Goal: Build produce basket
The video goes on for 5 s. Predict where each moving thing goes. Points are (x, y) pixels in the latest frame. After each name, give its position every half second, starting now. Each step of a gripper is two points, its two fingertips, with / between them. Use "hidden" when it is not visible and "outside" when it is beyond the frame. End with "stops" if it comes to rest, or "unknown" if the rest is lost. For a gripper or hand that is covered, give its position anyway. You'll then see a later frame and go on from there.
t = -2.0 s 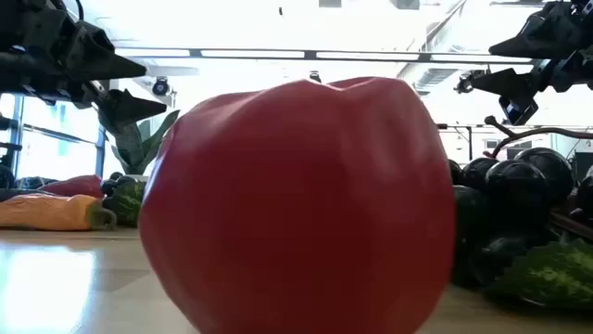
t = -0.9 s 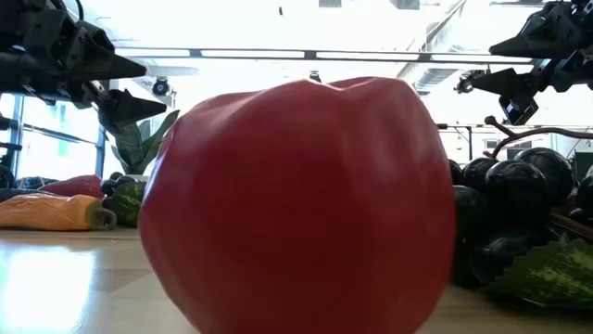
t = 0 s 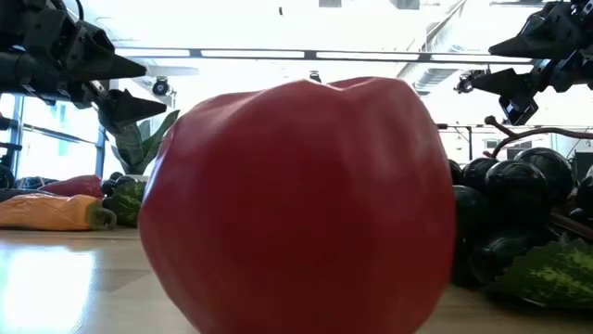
robot's left gripper: (168, 110)/(152, 80) (168, 110)/(152, 80) (168, 110)/(152, 80) (168, 110)/(153, 80) (166, 118)/(158, 73) (164, 122)/(160, 69) (164, 124)/(163, 70) stops
robot's right gripper: (487, 55)/(470, 84) (487, 55)/(470, 84) (487, 55)/(470, 84) (484, 52)/(472, 86) outside/(466, 30) outside/(458, 23) (465, 26)/(471, 57) (481, 92)/(500, 114) (494, 144)/(517, 156) (511, 187)/(534, 190) (513, 219)/(536, 216)

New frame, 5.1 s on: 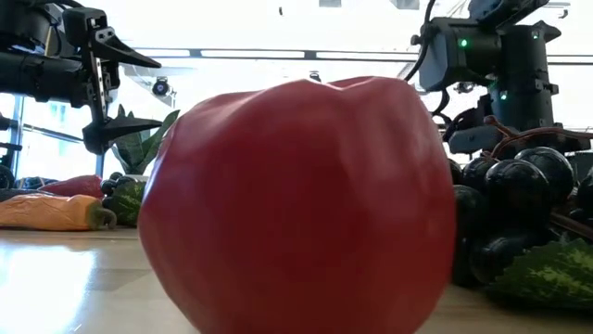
robot's left gripper: (164, 125)/(165, 73) (164, 125)/(165, 73) (164, 125)/(165, 73) (164, 125)/(165, 73) (166, 108)/(160, 53) (161, 87)/(154, 39) (156, 90)/(152, 53) (161, 109)/(160, 77) (160, 133)/(146, 108) (153, 156)/(120, 140) (162, 178)/(124, 175)
robot's right gripper: (515, 224)/(538, 220) (524, 224)/(529, 223) (511, 186)/(515, 187) (400, 102)/(405, 107) (331, 79)/(336, 83) (333, 97)/(337, 100) (345, 114)/(349, 116) (355, 139)/(359, 141) (351, 144)/(356, 147) (347, 141)/(358, 147) (337, 127)/(349, 134)

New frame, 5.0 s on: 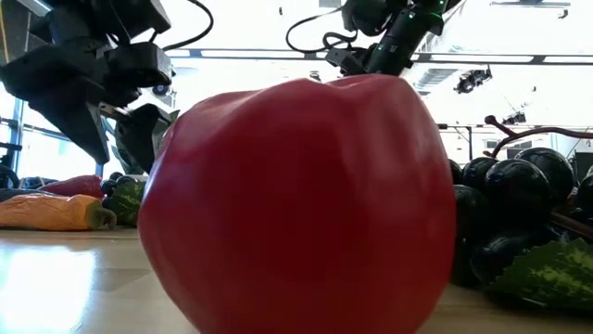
black grape bunch with leaf: (133, 199) (133, 199) (136, 199) (139, 198) (141, 198) (142, 198) (168, 160) (200, 113) (231, 87) (256, 79) hidden
robot's left gripper: (162, 178)/(124, 175) (172, 196)/(131, 204) (176, 205)/(144, 216) (181, 202)/(158, 211) (173, 204)/(170, 205) (174, 194)/(174, 194) (183, 163)/(183, 163) (214, 104)/(214, 104) (245, 57)/(245, 57) (263, 74)/(263, 74) (266, 100)/(268, 99)
robot's right gripper: (337, 127)/(349, 134) (336, 126)/(349, 134) (332, 124)/(346, 132) (332, 124)/(346, 132) (332, 124)/(346, 132) (331, 123)/(345, 131) (324, 117)/(337, 126) (311, 102)/(323, 113) (307, 63)/(320, 74) (313, 51)/(327, 62) (339, 58)/(355, 69)

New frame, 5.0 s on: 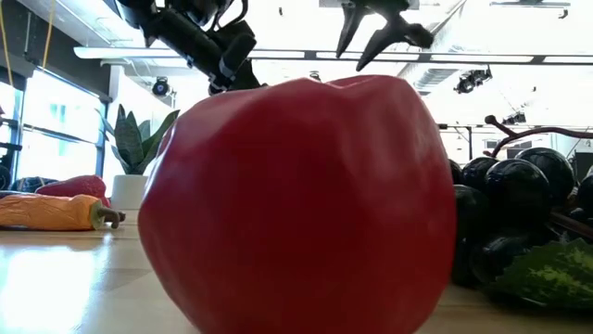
red-orange carrot with green leaves: hidden hidden hidden hidden hidden hidden hidden hidden (514, 98) (415, 51) (373, 61)
robot's left gripper: (266, 100)/(268, 99) (269, 94)/(275, 91) (257, 75)/(264, 70) (252, 63)/(258, 58) (251, 64)/(257, 61) (250, 65)/(257, 62) (250, 65)/(256, 62) (250, 65)/(256, 63) (250, 66)/(256, 63) (242, 72)/(252, 70) (221, 85)/(229, 77)
robot's right gripper: (339, 58)/(355, 69) (370, 38)/(392, 53) (415, 5)/(442, 26) (491, 30)/(547, 49) (553, 80)/outside (575, 166)/outside (585, 260)/outside outside (437, 118)/(449, 123) (363, 55)/(370, 61) (334, 63)/(338, 67)

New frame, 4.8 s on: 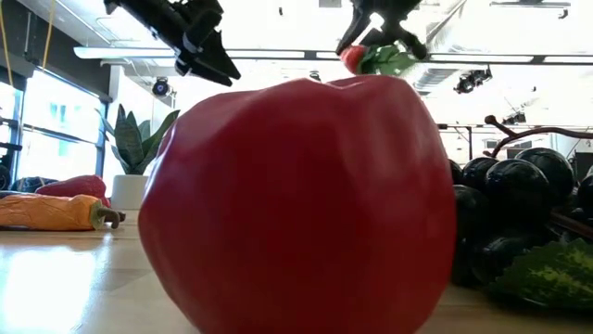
orange chili pepper: (53, 212) (53, 212) (53, 212) (53, 212) (53, 212) (53, 212) (53, 212) (53, 212) (57, 212) (91, 192) (150, 150)
robot's left gripper: (229, 82)/(238, 78) (208, 92)/(213, 76) (192, 89)/(189, 66) (140, 110)/(125, 89) (105, 132)/(81, 113) (82, 140)/(49, 120) (102, 178)/(72, 169) (96, 221)/(67, 228) (96, 235)/(83, 239) (119, 216)/(111, 216) (194, 171)/(192, 170)
robot's right gripper: (337, 56)/(343, 61) (338, 83)/(342, 85) (329, 118)/(333, 120) (325, 129)/(330, 131) (320, 127)/(329, 132) (312, 120)/(325, 128) (311, 96)/(323, 106) (312, 95)/(324, 104) (316, 98)/(328, 107) (327, 85)/(339, 95) (345, 83)/(358, 92)

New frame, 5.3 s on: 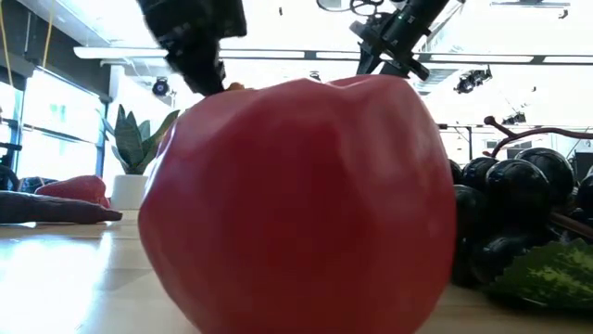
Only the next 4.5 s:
robot's left gripper: (239, 117)/(239, 115) (278, 82)/(281, 79) (283, 95)/(288, 93) (290, 117)/(295, 115) (287, 128)/(297, 125) (291, 99)/(302, 94) (294, 69)/(304, 64) (285, 73)/(296, 68) (282, 73)/(292, 70) (278, 75)/(288, 72)
robot's right gripper: (354, 88)/(368, 95) (371, 98)/(386, 103) (400, 114)/(418, 116) (413, 122)/(431, 123) (429, 131)/(447, 132) (439, 150)/(455, 149) (432, 173)/(449, 172) (429, 194)/(446, 192) (431, 208)/(448, 205) (438, 210)/(443, 209)

